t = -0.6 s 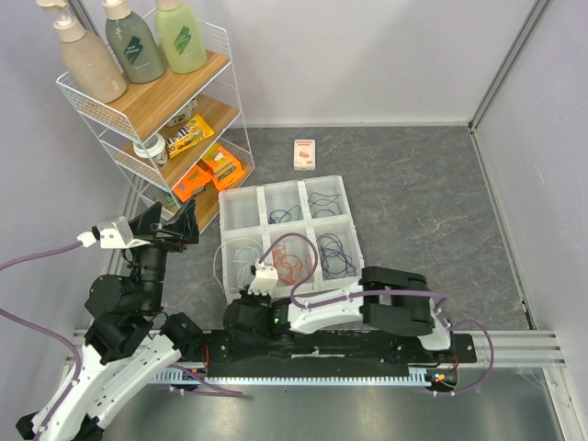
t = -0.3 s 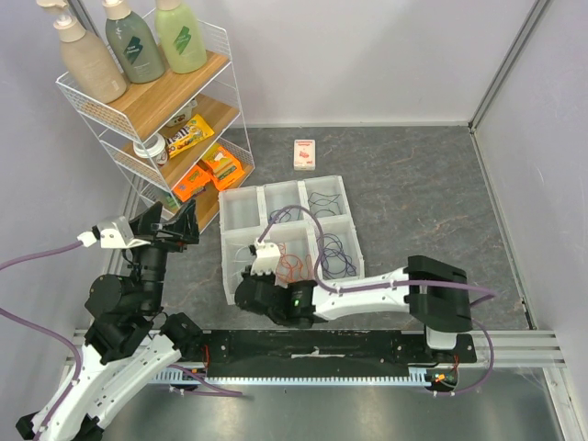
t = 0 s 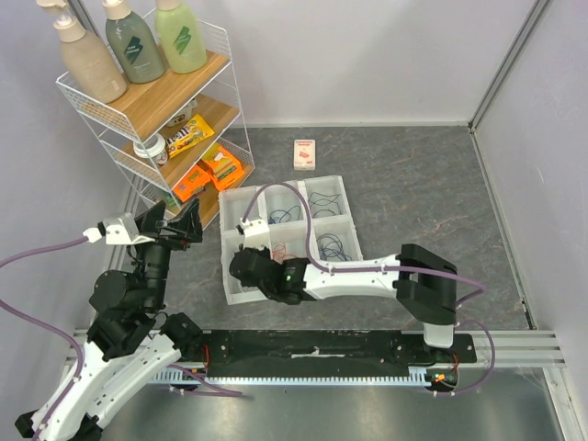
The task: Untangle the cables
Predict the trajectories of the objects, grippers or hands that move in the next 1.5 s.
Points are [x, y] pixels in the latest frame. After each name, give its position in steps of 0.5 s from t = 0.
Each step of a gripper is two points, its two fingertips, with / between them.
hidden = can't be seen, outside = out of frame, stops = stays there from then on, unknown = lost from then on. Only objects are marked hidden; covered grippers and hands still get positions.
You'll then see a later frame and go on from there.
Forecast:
robot's left gripper: [165, 199]/[196, 197] [165, 199]/[196, 196] [167, 199]/[198, 196] [183, 196]/[215, 196]
robot's right gripper: [244, 264]/[244, 264] [243, 262]/[249, 258] [239, 267]/[256, 255] [312, 239]/[341, 228]

